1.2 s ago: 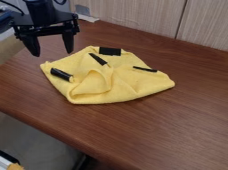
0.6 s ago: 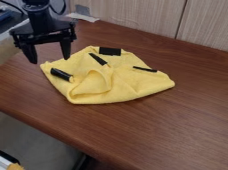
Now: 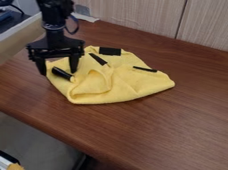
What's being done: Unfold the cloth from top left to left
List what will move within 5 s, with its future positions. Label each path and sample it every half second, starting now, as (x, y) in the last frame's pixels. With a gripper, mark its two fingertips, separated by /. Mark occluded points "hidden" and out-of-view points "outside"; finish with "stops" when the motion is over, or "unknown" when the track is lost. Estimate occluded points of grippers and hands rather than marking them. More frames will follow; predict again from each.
yellow cloth with black tape: (104, 76) (105, 76) (105, 77) (105, 76) (103, 76) (99, 77) (95, 78) (95, 79) stops
black robot gripper: (44, 75)/(73, 73) (52, 73)/(70, 72) (58, 73)/(66, 73) (58, 67)/(62, 67) (44, 64)/(48, 63) (19, 71)/(24, 70) (14, 86)/(19, 84) (14, 93)/(19, 92) (8, 92)/(24, 90) (0, 85)/(29, 83) (0, 75)/(31, 74)

